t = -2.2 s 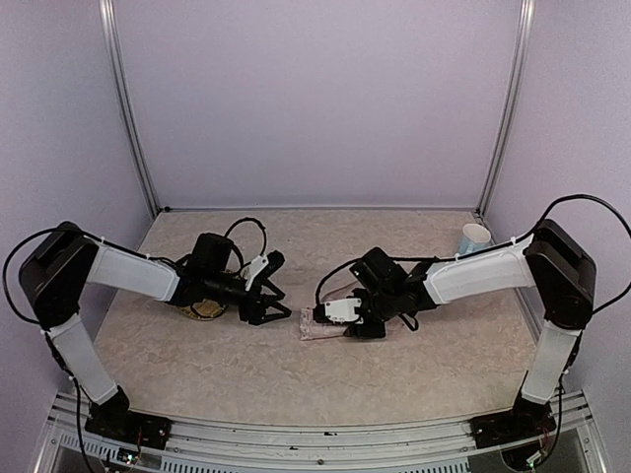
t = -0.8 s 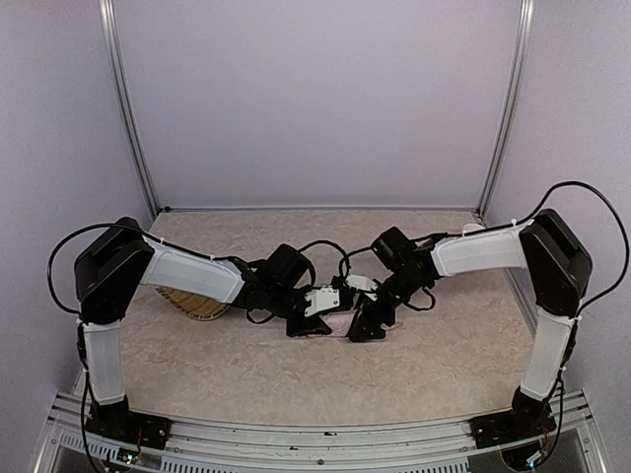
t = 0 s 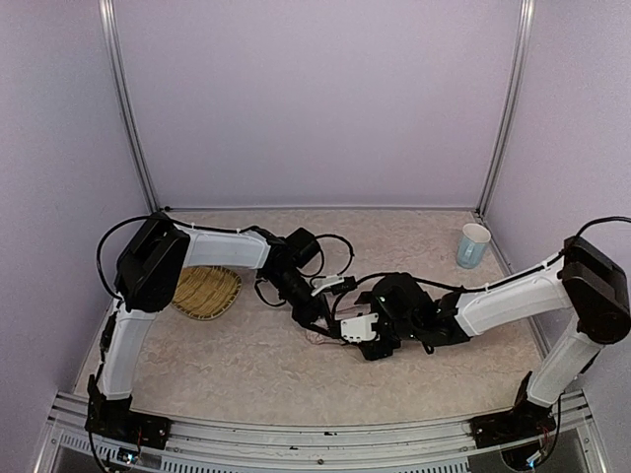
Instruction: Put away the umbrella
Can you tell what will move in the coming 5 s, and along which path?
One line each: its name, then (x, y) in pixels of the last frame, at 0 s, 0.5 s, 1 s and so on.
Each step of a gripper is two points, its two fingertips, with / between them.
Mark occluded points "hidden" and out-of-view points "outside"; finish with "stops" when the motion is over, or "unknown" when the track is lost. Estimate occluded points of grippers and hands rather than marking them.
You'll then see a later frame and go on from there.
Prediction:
pink and black folded umbrella: (351, 328) (349, 331) (347, 333) (343, 336) (344, 335) (346, 333) (348, 330) (349, 326) (349, 317) (351, 281) (351, 226)
robot's left gripper: (330, 334)/(331, 340) (325, 330)/(328, 341) (297, 304)/(301, 326) (317, 319)/(315, 353) (321, 319)/(320, 347) (325, 330)/(324, 341) (327, 330)/(327, 340) (326, 330)/(326, 339) (307, 309)/(312, 343) (275, 219)/(289, 245) (296, 250)/(300, 283)
robot's right gripper: (359, 345)/(356, 304) (350, 340)/(348, 325) (348, 343)/(346, 330) (344, 350)/(344, 340) (343, 346)/(342, 337) (355, 347)/(358, 319) (356, 350)/(359, 307) (347, 339)/(348, 318) (346, 329)/(347, 320) (357, 288)/(359, 278) (355, 227)/(357, 215)

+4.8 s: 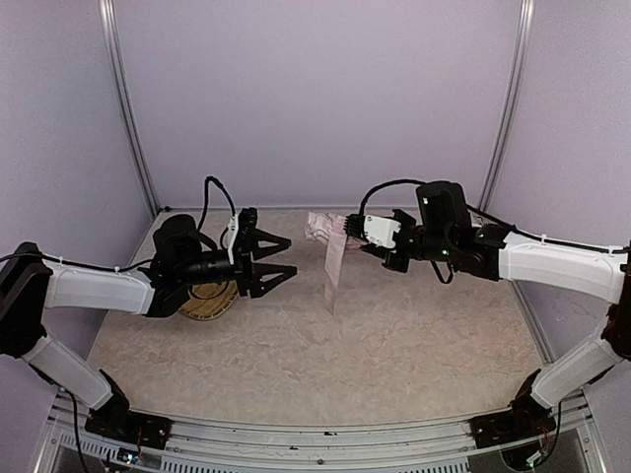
pink and black folded umbrella: (353, 234) (346, 208) (346, 197) (358, 196) (349, 233) (333, 286) (335, 327) (332, 332) (332, 332) (335, 333) (337, 334)
robot's left gripper: (289, 242)/(295, 269) (319, 254)/(322, 289) (340, 287)/(340, 288) (341, 286)/(341, 287) (338, 243)/(337, 243) (338, 239)/(338, 240) (325, 287)/(325, 288) (311, 241)/(318, 260) (288, 264)/(293, 291) (307, 312)/(313, 342) (316, 333)/(317, 337)
robot's right gripper: (358, 245)/(361, 234) (351, 213)/(353, 200) (351, 211)/(353, 198) (365, 201)/(368, 189) (353, 248)/(351, 236) (339, 301)/(340, 290) (339, 342)/(338, 332) (334, 344)/(333, 334) (334, 342)/(333, 333) (338, 342)/(337, 332) (341, 338)/(340, 329)

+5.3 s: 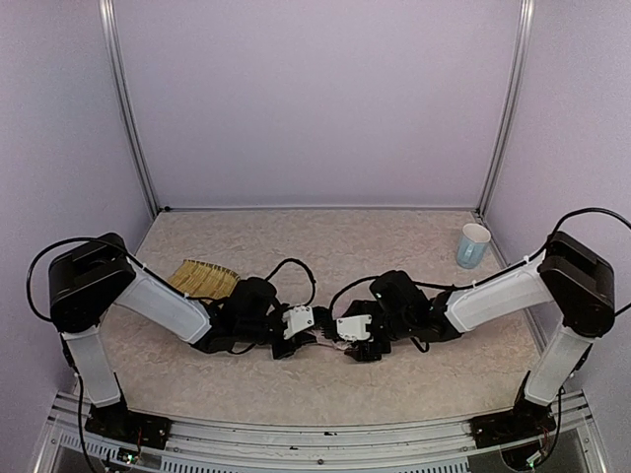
pink and black folded umbrella: (338, 334) (339, 337) (340, 340) (341, 342) (344, 344) (346, 348) (345, 353) stops
robot's left gripper: (317, 333)/(318, 339) (320, 336)/(321, 342) (322, 338)/(322, 345) (322, 340)/(323, 346) (324, 340)/(324, 347) (328, 345)/(328, 352) stops
robot's right gripper: (347, 352)/(346, 317) (361, 307)/(377, 265) (354, 254)/(375, 244) (336, 318)/(363, 309) (344, 315)/(344, 315) (341, 271)/(341, 271) (350, 304)/(368, 289) (355, 325)/(366, 309) (354, 329)/(364, 314) (357, 325)/(371, 306) (358, 334)/(367, 321)

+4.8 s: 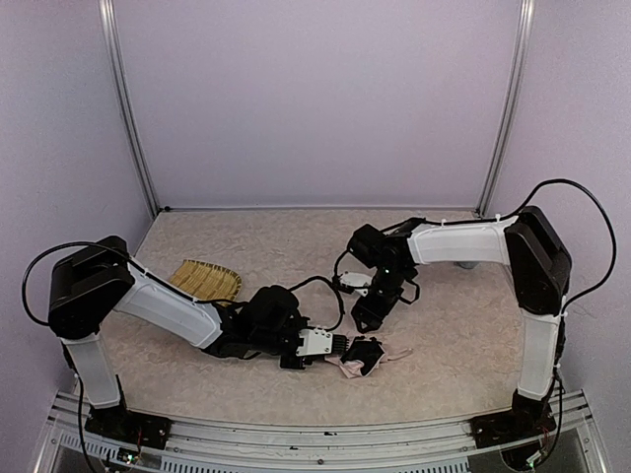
robot's right gripper: (360, 331)/(373, 314) (357, 327)/(358, 327) (356, 287)/(356, 287) (356, 295)/(364, 286) (370, 309)/(386, 301) (366, 315)/(389, 307) (337, 325)/(364, 319) (347, 330)/(349, 330) (344, 319)/(362, 311) (366, 344)/(373, 309) (357, 374)/(355, 335)

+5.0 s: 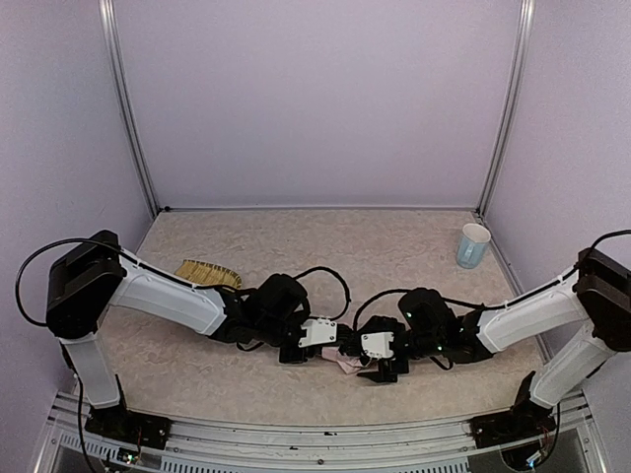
pink and black folded umbrella: (348, 349) (347, 347) (345, 345) (345, 344) (348, 340) (351, 334) (353, 330) (353, 328) (354, 326) (351, 317) (338, 284)
robot's left gripper: (325, 345)/(324, 352) (321, 340)/(321, 348) (303, 332)/(306, 366) (309, 325)/(315, 360) (318, 325)/(324, 359) (331, 334)/(331, 343) (331, 329)/(331, 345) (330, 329)/(329, 348) (329, 329)/(329, 336) (322, 316)/(323, 323) (314, 278)/(317, 284)
robot's right gripper: (358, 375)/(356, 335) (347, 347)/(346, 337) (348, 347)/(346, 338) (349, 346)/(348, 337) (352, 344)/(351, 336) (351, 341)/(350, 333) (354, 337)/(353, 329) (354, 337)/(353, 330) (354, 334)/(354, 326) (364, 329)/(364, 298) (380, 282)/(395, 247)

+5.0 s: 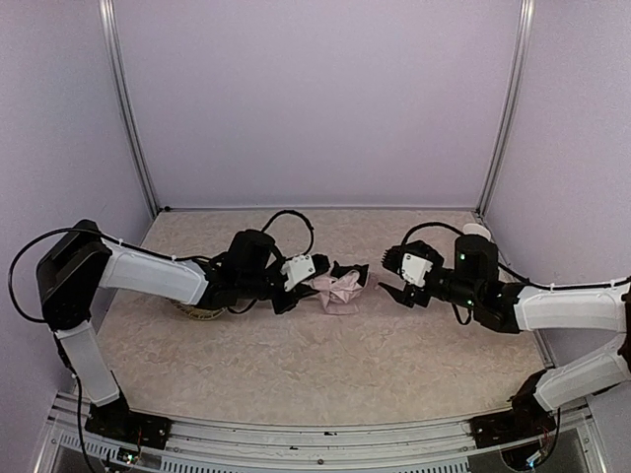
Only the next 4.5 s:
pink and black folded umbrella: (338, 287) (347, 205) (355, 201) (356, 197) (360, 206) (365, 219) (373, 254) (367, 279) (355, 318) (349, 336)
robot's left gripper: (314, 282)/(316, 289) (318, 213)/(322, 220) (326, 209)/(330, 216) (327, 205)/(331, 212) (327, 213)/(331, 220) (333, 215)/(334, 224) (346, 248)/(344, 256) (347, 279)/(345, 283) (332, 332)/(332, 332) (329, 334)/(330, 334)
robot's right gripper: (380, 283)/(394, 249) (373, 276)/(385, 247) (339, 274)/(349, 250) (336, 265)/(336, 265) (360, 248)/(360, 248) (365, 181)/(365, 181) (359, 187)/(359, 187) (346, 240)/(346, 240) (341, 313)/(341, 313) (335, 318)/(335, 318)

